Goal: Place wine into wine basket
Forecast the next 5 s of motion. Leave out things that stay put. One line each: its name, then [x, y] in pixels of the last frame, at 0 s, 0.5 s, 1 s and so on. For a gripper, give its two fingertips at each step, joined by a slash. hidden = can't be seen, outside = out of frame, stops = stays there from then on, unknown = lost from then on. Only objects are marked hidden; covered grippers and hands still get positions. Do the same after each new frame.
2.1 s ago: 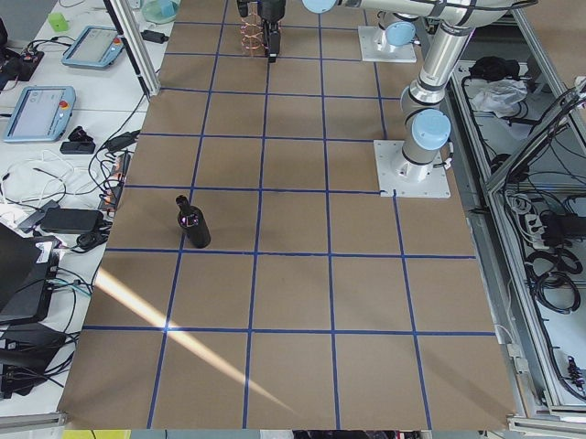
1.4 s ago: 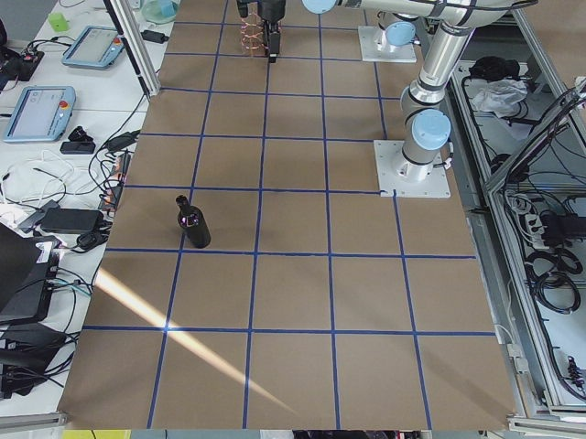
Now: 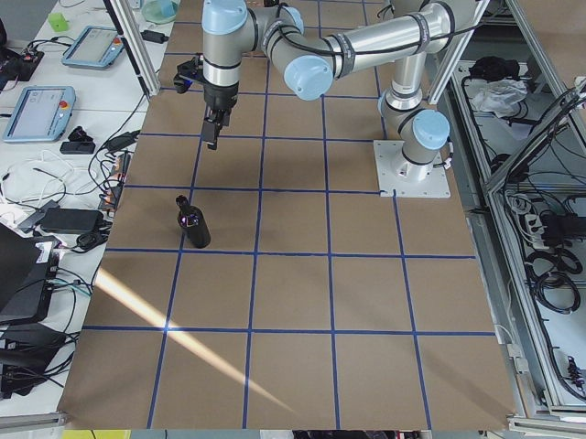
dark wine bottle: [194, 225] [194, 225] [194, 225] [194, 225] [194, 225] [194, 225] [193, 226] [223, 207] [257, 186] [280, 160] [286, 126]
robot's left gripper: [213, 149]/[224, 127] [196, 194]/[209, 169] [182, 212]/[194, 187] [176, 209]/[188, 184] [179, 216]/[191, 191] [181, 215]/[191, 195] [183, 211]/[188, 202] [197, 194]/[201, 186] [243, 171]/[247, 162] [280, 143]/[282, 135] [287, 98]/[286, 91]

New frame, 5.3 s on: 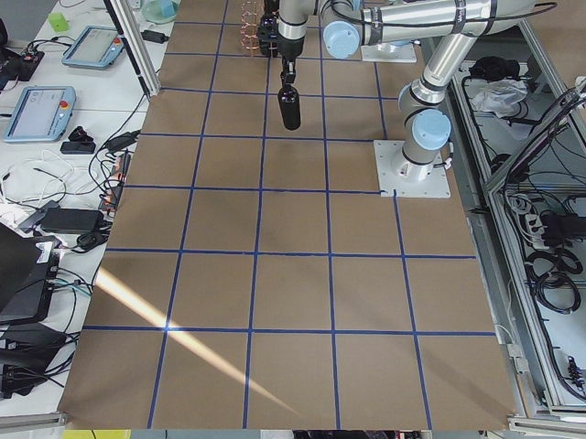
dark wine bottle: [289, 106] [279, 109] [276, 109] stops
robot's left gripper: [287, 88]/[286, 81] [277, 90]/[276, 83] [273, 93]/[272, 87] [271, 90]/[270, 84] [273, 90]/[272, 78] [283, 73]/[281, 56] [295, 58]/[289, 39] [298, 64]/[293, 45] [303, 95]/[297, 73] [310, 109]/[301, 86] [310, 109]/[302, 86]
robot's right gripper: outside outside outside outside outside outside outside [295, 21]/[299, 7] [290, 63]/[294, 49] [285, 80]/[289, 65] [278, 88]/[280, 73]

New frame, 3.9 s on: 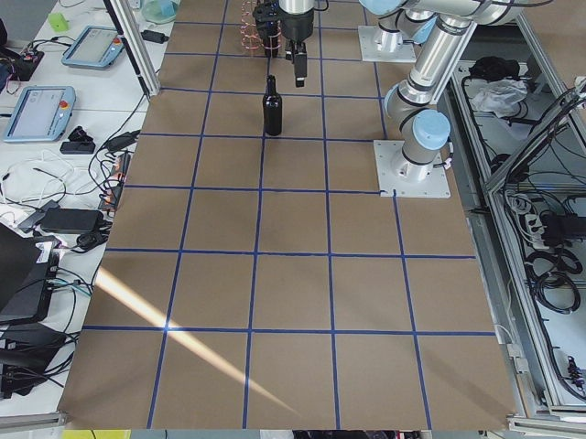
dark wine bottle: [273, 111] [273, 111] [273, 111] [273, 111] [273, 112] [272, 112] [272, 113] [271, 110] [270, 78] [270, 54] [269, 38]
robot's left gripper: [300, 88]/[296, 67] [309, 108]/[301, 85] [310, 109]/[301, 86] [311, 109]/[302, 86] [311, 109]/[303, 86] [312, 109]/[303, 86] [312, 109]/[304, 86] [312, 109]/[304, 86] [312, 108]/[304, 85] [306, 97]/[297, 74] [304, 74]/[294, 53]
robot's right gripper: [290, 59]/[294, 45] [287, 76]/[291, 62] [279, 86]/[281, 72] [276, 93]/[277, 77] [275, 92]/[276, 78] [275, 91]/[275, 83] [274, 90]/[274, 84] [273, 88]/[273, 83] [269, 56]/[269, 50] outside outside

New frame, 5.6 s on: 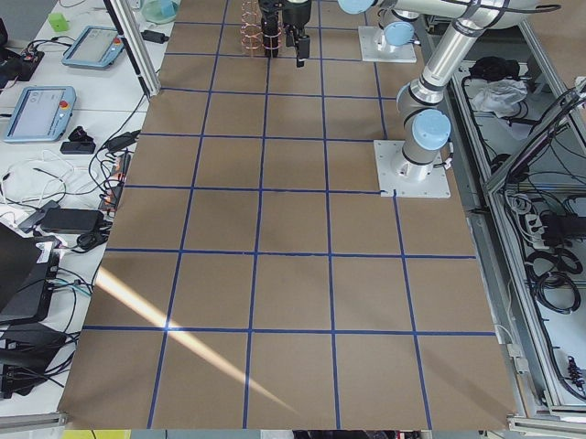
robot's left gripper: [299, 67]/[290, 48] [294, 69]/[286, 51] [293, 70]/[285, 51] [294, 71]/[286, 53] [294, 71]/[286, 53] [294, 71]/[286, 53] [294, 71]/[286, 53] [288, 72]/[287, 53] [287, 71]/[287, 52] [281, 69]/[282, 50] [275, 69]/[276, 50]

